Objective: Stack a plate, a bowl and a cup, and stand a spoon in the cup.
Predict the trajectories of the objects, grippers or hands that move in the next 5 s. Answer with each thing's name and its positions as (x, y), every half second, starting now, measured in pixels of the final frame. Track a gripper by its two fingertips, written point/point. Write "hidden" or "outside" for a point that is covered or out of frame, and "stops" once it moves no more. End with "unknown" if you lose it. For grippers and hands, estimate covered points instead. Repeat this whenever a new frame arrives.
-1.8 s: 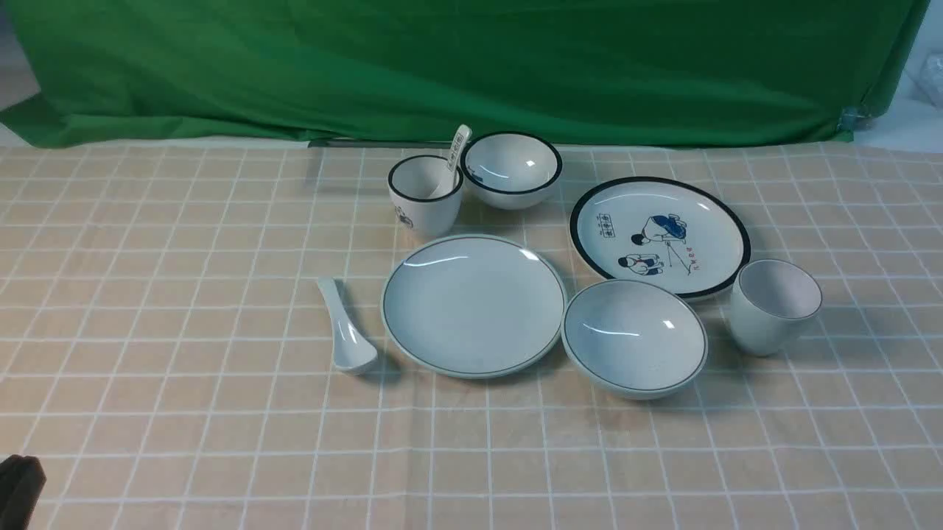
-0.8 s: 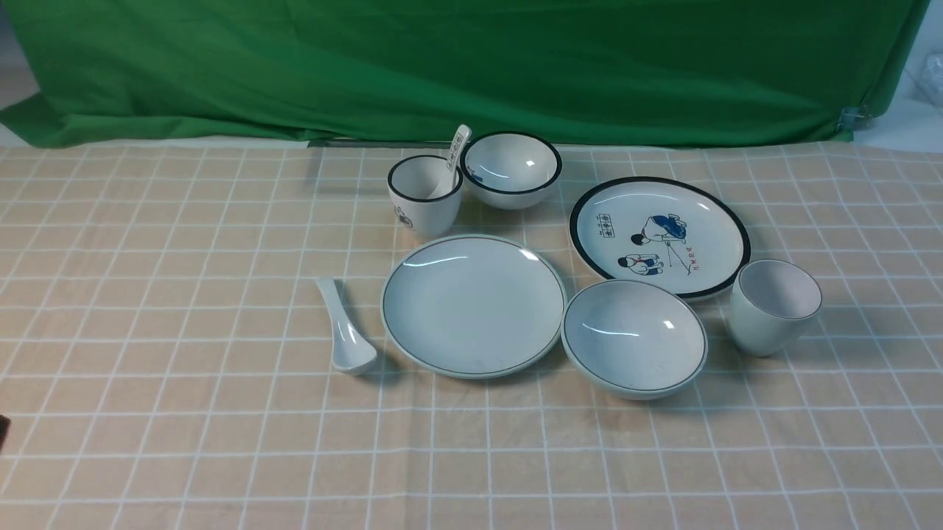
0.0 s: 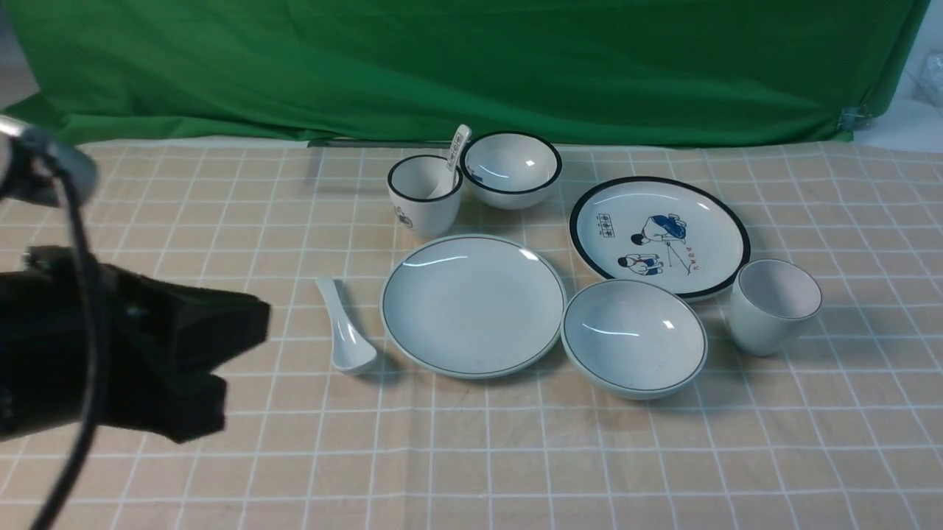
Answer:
pale blue bowl: (635, 339) (635, 339) (635, 339) (635, 339) (638, 331) (563, 282) (495, 273) (471, 301) stops
robot's left gripper: (245, 304)/(246, 305) (338, 274)/(339, 274) (338, 304)/(338, 304) (329, 348)/(329, 348) (329, 362)/(330, 362) (329, 388)/(329, 388) (325, 375)/(326, 376) stops
robot's right gripper: outside outside (742, 346)/(756, 335) (595, 405)/(626, 358) (592, 394)/(606, 370) (557, 344)/(562, 335) (439, 332)/(443, 323) (441, 355)/(450, 335) (452, 333)/(482, 283) (726, 295)/(771, 272) (716, 315)/(753, 301)

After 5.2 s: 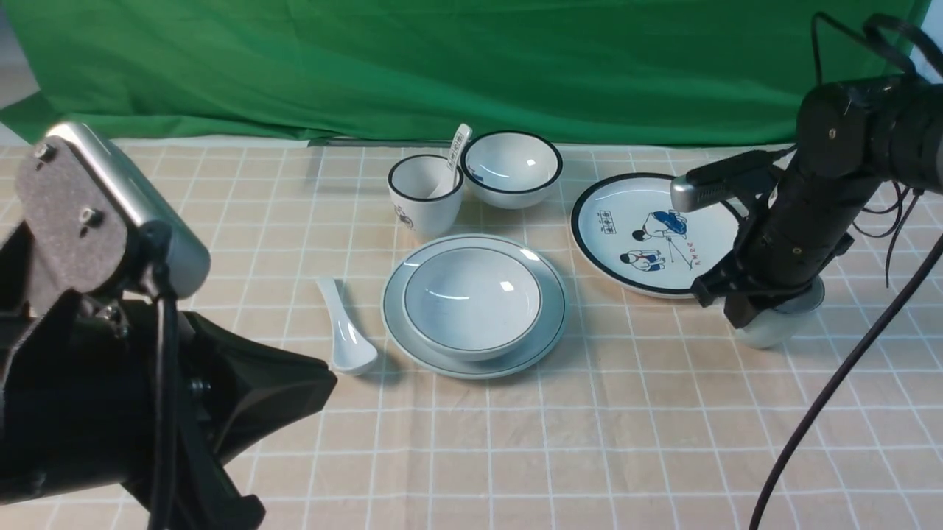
pale blue cup: (778, 302) (586, 283) (488, 279) (478, 285) stops
plain white ceramic spoon: (346, 327) (346, 327) (346, 327) (346, 327) (346, 327) (346, 327) (346, 327) (317, 327) (436, 130) (479, 195) (491, 233)
robot's left gripper: (322, 381)/(322, 382) (283, 366)/(284, 366) (281, 376)/(282, 376) (273, 371)/(274, 371) (323, 329)/(326, 330) (306, 288)/(343, 289) (324, 300)/(363, 301) (344, 291)/(356, 291) (438, 63)/(454, 69) (512, 151)/(524, 157) (500, 190)/(517, 196)
robot's right gripper: (731, 316)/(741, 313) (493, 268)/(500, 262) (457, 308)/(464, 302) (446, 295)/(476, 269) (622, 182)/(639, 167) (865, 380)/(887, 355) outside outside outside (939, 382)/outside (940, 385)/outside

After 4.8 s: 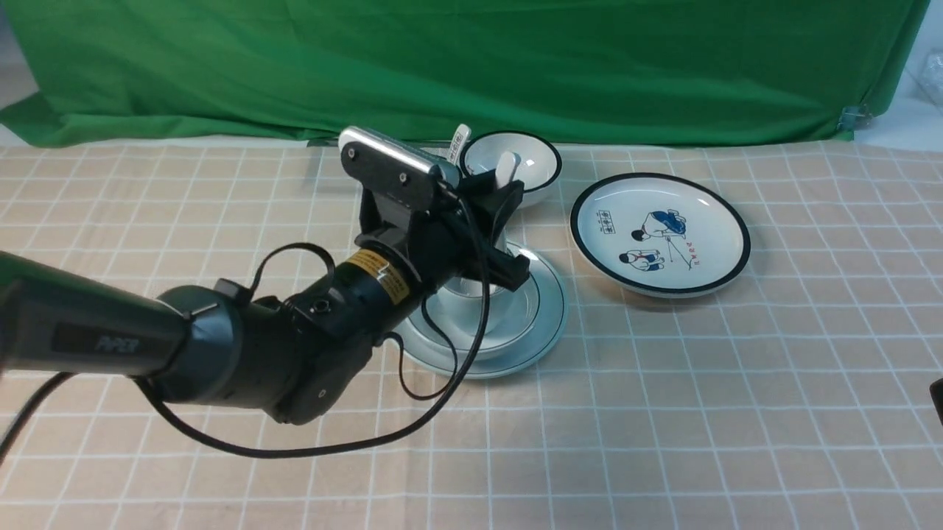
robot's left gripper: (502, 183)/(514, 188) (485, 176)/(531, 196) (315, 192)/(317, 194) (134, 339)/(135, 339) (191, 440)/(191, 440) (198, 463)/(199, 464) (198, 464)/(199, 465) (64, 387)/(65, 387) outside (12, 475)/(13, 474) (26, 473)/(28, 473)
robot's right gripper: (940, 383)/outside (941, 384)/outside outside outside outside outside outside outside stops

